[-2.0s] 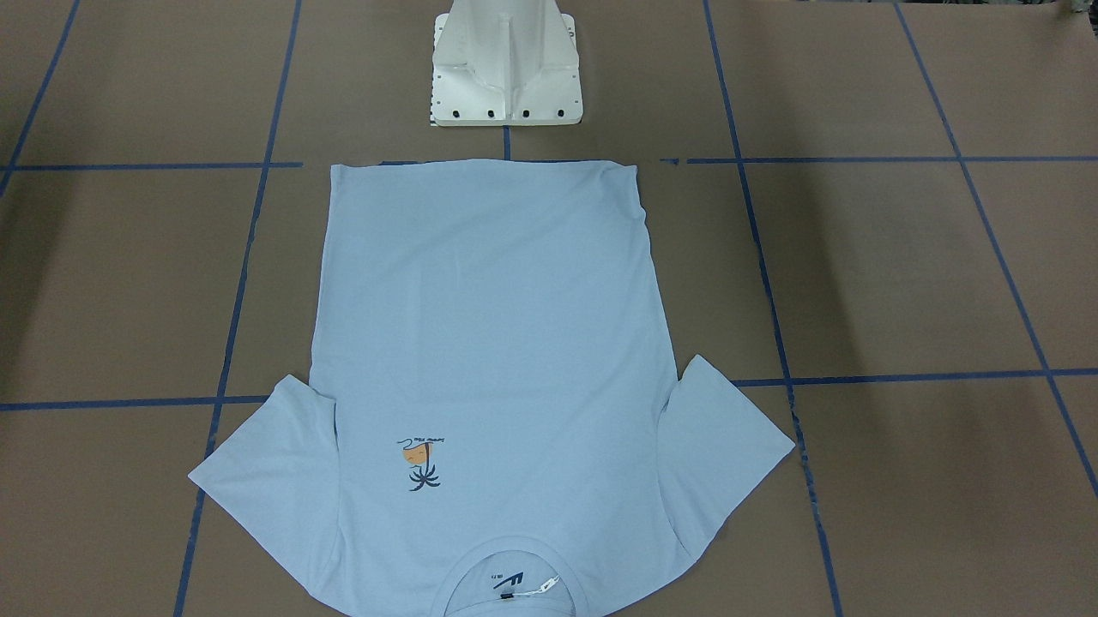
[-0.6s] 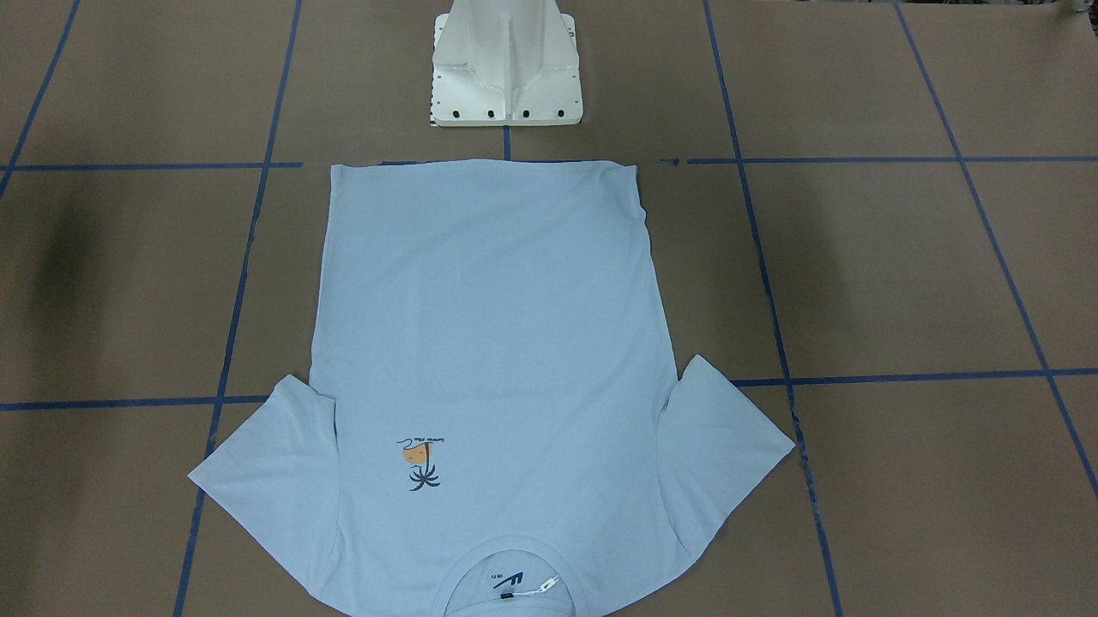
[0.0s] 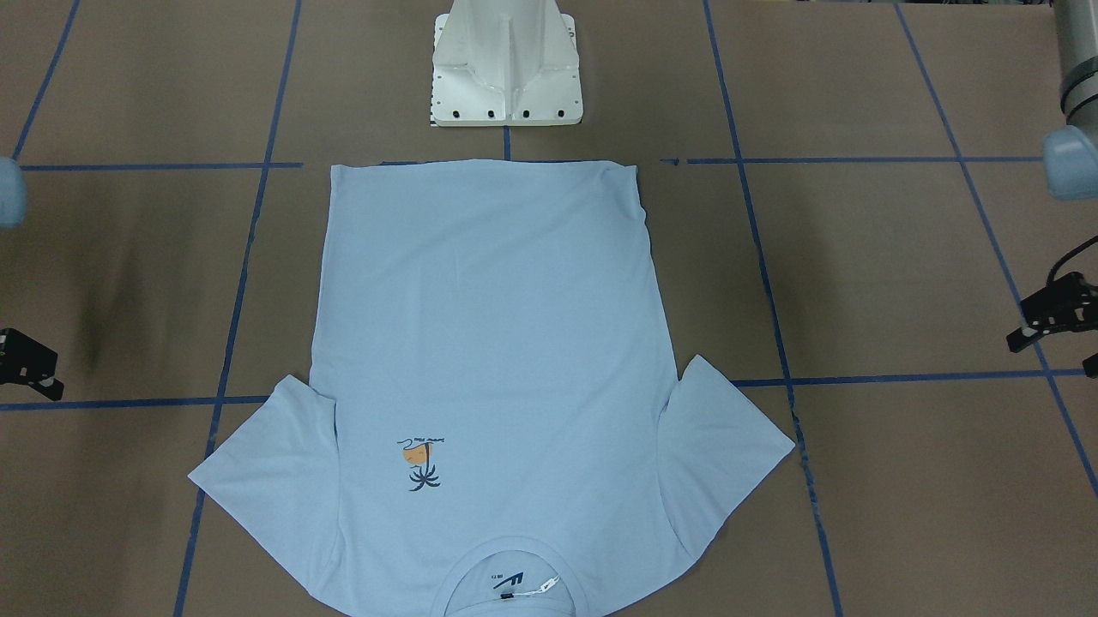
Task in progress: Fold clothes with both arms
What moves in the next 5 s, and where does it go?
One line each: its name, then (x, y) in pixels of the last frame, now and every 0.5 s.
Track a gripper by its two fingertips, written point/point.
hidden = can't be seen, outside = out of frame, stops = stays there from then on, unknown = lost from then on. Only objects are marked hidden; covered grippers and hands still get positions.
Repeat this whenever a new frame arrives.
robot's left gripper: (1086, 371)/(1015, 347) (1058, 395)/(981, 370) (1057, 398)/(978, 372) (1056, 395)/(977, 368) (1057, 394)/(978, 367) (1058, 392)/(977, 363) (1058, 391)/(977, 363) (1056, 389)/(976, 365) stops
robot's right gripper: (60, 396)/outside (180, 441)/(105, 454) (221, 466)/(151, 477) (228, 469)/(162, 479) (225, 472)/(171, 480) (224, 470)/(180, 477) (217, 474)/(215, 474) (246, 467)/(245, 467) (367, 450)/(366, 450) (428, 479)/(425, 479) (456, 480)/(406, 487)

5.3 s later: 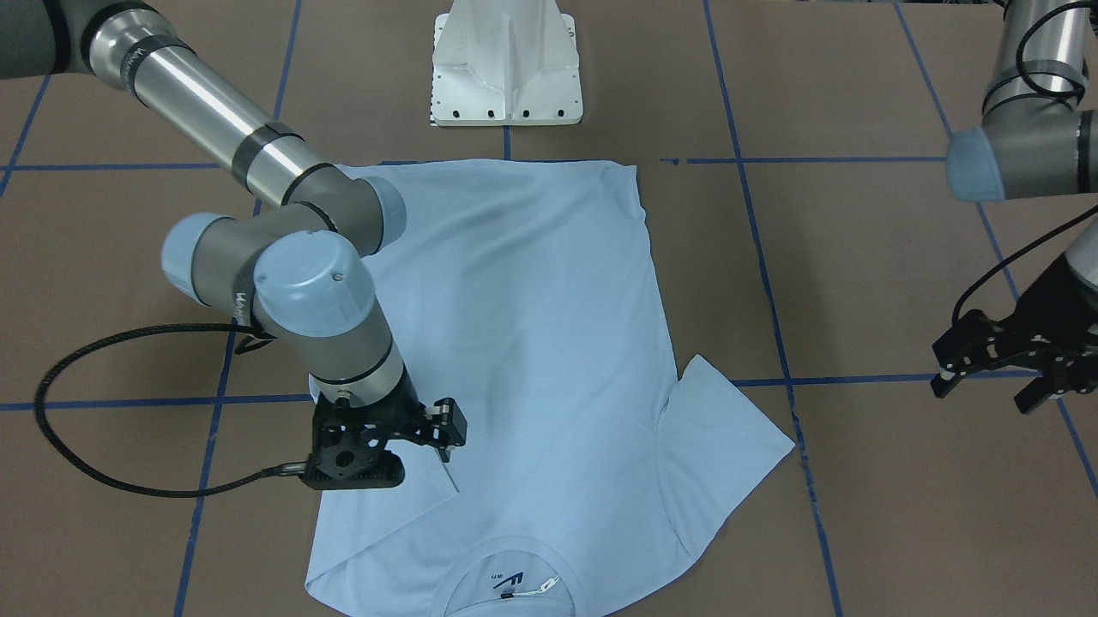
robot's left gripper: (1017, 408)/(938, 392) (895, 408)/(827, 406) (844, 426)/(785, 436) (802, 437)/(745, 449) (808, 445)/(754, 457) (808, 446)/(759, 457) (800, 450)/(766, 458) (789, 453)/(772, 457) (771, 451)/(771, 452) (725, 453)/(724, 453) (603, 465)/(602, 466)
robot's right gripper: (445, 457)/(372, 460) (362, 402)/(285, 393) (289, 368)/(211, 361) (278, 360)/(201, 354) (282, 359)/(205, 354) (285, 359)/(207, 353) (287, 360)/(210, 354) (286, 361)/(209, 355) (283, 362)/(207, 357) stops

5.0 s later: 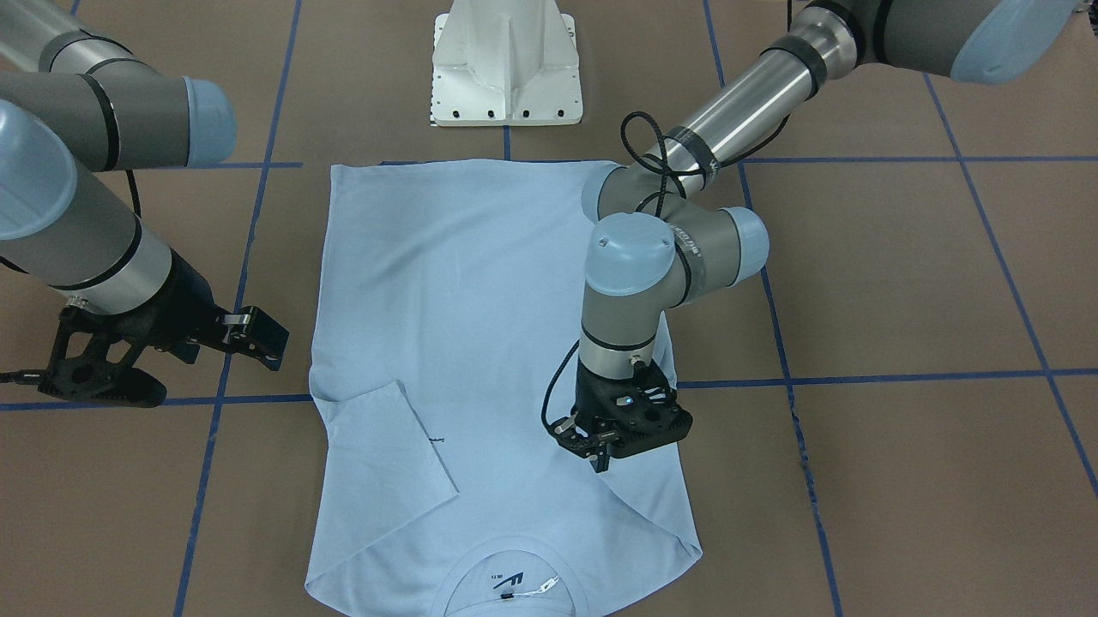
robot's left gripper: (603, 465)/(602, 466) (576, 472)/(573, 472) (598, 454)/(541, 467) (653, 378)/(590, 381) (691, 303)/(625, 297) (684, 280)/(617, 270) stops
robot's right gripper: (277, 362)/(200, 357) (277, 362)/(201, 355) (283, 358)/(207, 353) (286, 292)/(215, 292) (321, 236)/(261, 239) (343, 188)/(289, 191) (355, 171)/(301, 173) (374, 171)/(322, 173) (371, 175)/(318, 177) (364, 178)/(323, 179) (347, 179)/(346, 179)

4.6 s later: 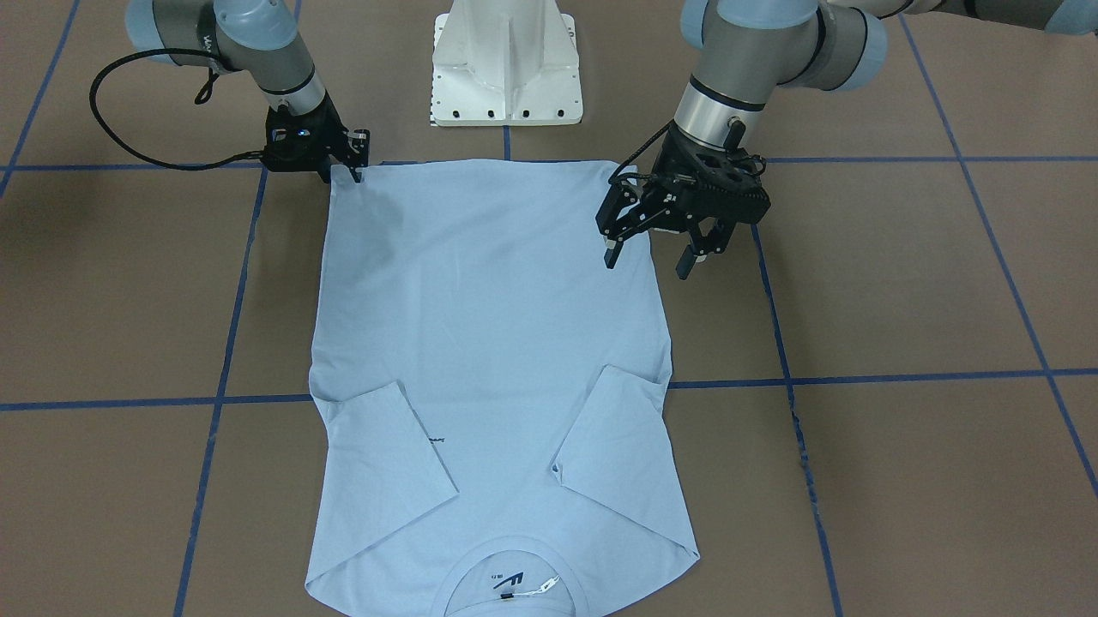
robot's left gripper: (677, 277)/(611, 266) (678, 277)/(612, 267) (665, 257)/(606, 252) (656, 192)/(606, 194) (667, 174)/(618, 176) (648, 176)/(602, 178) (637, 179)/(608, 179) (628, 169)/(604, 169) (625, 165)/(601, 165) stops
robot's right gripper: (361, 179)/(327, 180) (348, 179)/(346, 179) (350, 173)/(349, 174) (347, 178)/(345, 178) (348, 180)/(346, 180) stops

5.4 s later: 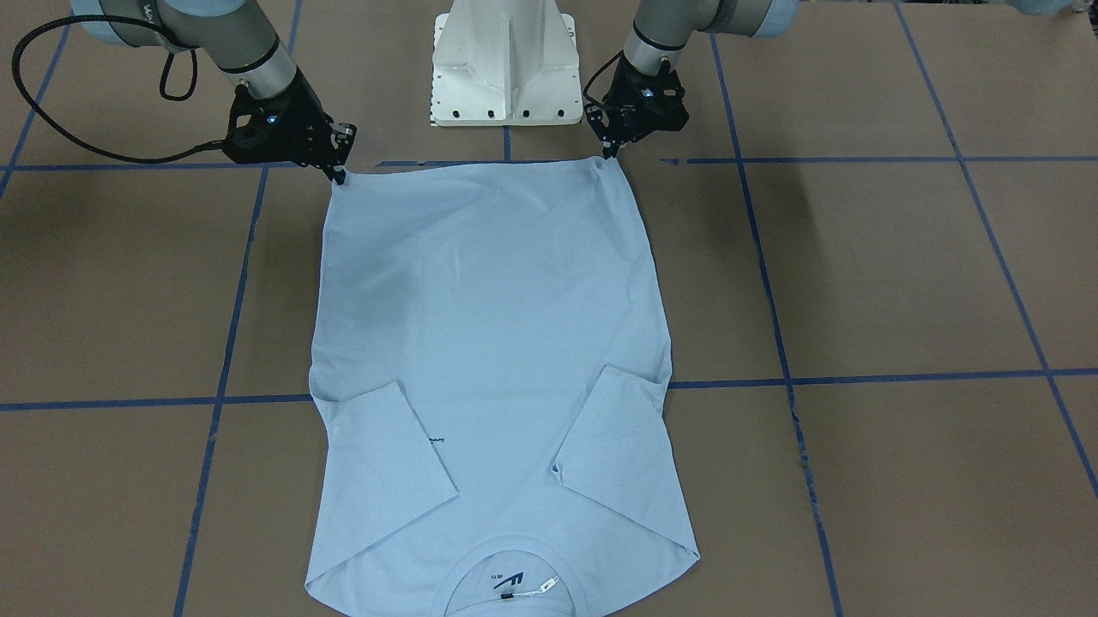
light blue T-shirt: (494, 396) (494, 381) (496, 357) (498, 326) (501, 328) (503, 355) (506, 382) (508, 389) (509, 396) stops
robot's left gripper: (608, 158)/(607, 158) (609, 136)/(609, 136) (615, 74)/(615, 74) (622, 61)/(621, 61) (640, 102)/(639, 102) (647, 155)/(647, 155) (672, 228)/(671, 228) (689, 296)/(688, 296) (699, 332)/(699, 332) (720, 399)/(719, 399) (717, 423)/(717, 423)
robot's right gripper: (342, 181)/(341, 181) (344, 152)/(343, 152) (343, 94)/(342, 94) (340, 77)/(339, 78) (345, 130)/(344, 130) (307, 203)/(305, 203) (318, 256)/(316, 256) (306, 325)/(304, 325) (300, 385)/(299, 385) (303, 441)/(301, 440) (307, 459)/(305, 458)

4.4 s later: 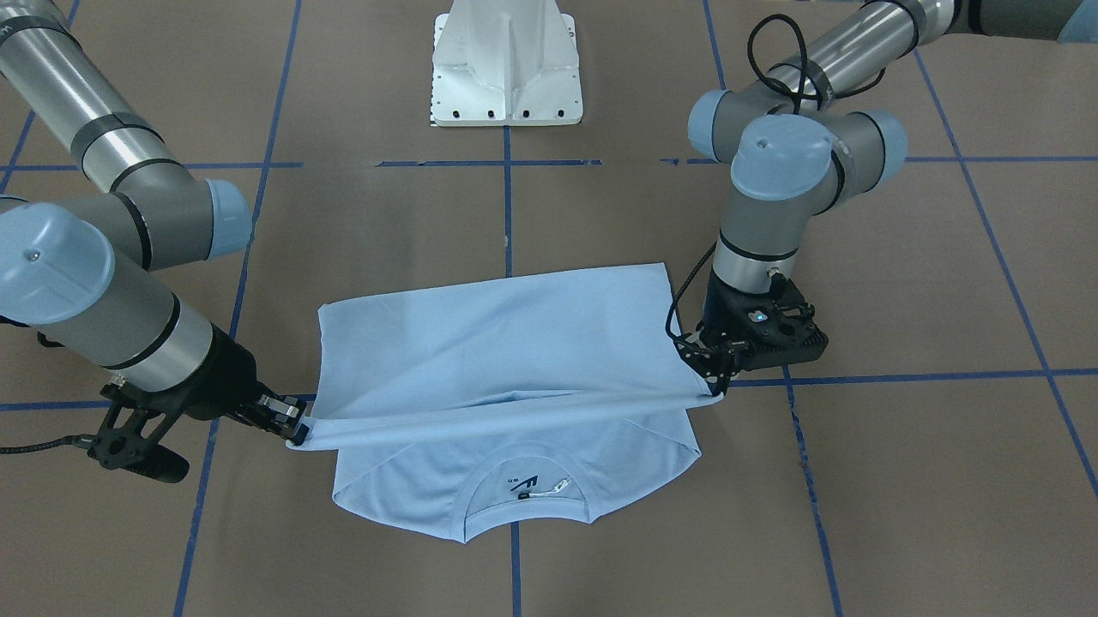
light blue T-shirt: (508, 403) (509, 404) (510, 405) (510, 405) (510, 405) (510, 405) (510, 405) (510, 405) (504, 397) (484, 370) (470, 351)
robot's left gripper: (715, 391)/(715, 391) (720, 421)/(719, 421) (708, 428)/(708, 428) (704, 432)/(702, 432) (730, 422)/(673, 433) (731, 419)/(666, 431) (729, 418)/(664, 430) (728, 418)/(663, 429) (725, 416)/(660, 427) stops
robot's right gripper: (302, 436)/(300, 436) (305, 457)/(303, 456) (324, 462)/(322, 461) (332, 459)/(330, 458) (347, 460)/(309, 450) (353, 358)/(295, 352) (366, 325)/(310, 321) (363, 330)/(309, 324) (351, 328)/(327, 325) (343, 301)/(342, 301) (335, 196)/(334, 196)

